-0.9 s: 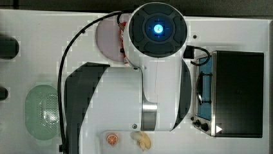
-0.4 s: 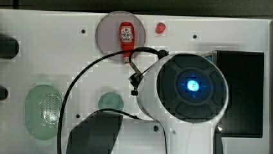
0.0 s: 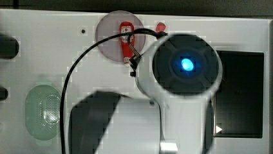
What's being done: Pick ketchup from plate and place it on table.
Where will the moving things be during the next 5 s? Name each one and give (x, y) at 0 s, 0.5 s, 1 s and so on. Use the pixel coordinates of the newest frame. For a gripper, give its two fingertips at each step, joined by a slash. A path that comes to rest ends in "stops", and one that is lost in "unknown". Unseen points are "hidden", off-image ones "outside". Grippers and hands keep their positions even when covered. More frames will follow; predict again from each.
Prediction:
robot gripper: (143, 75)/(170, 90) (122, 44)/(148, 45) (119, 38)/(141, 40) (120, 36)/(139, 38) (121, 38)/(138, 38) (121, 41)/(135, 40) (122, 41)/(133, 40) (120, 36)/(132, 36) (121, 31)/(136, 31) (138, 38)/(156, 44) (146, 57)/(161, 62)

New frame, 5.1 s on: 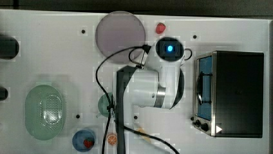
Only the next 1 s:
robot gripper: (147, 62)/(161, 67) (146, 73)/(159, 77) (144, 70)/(161, 76)

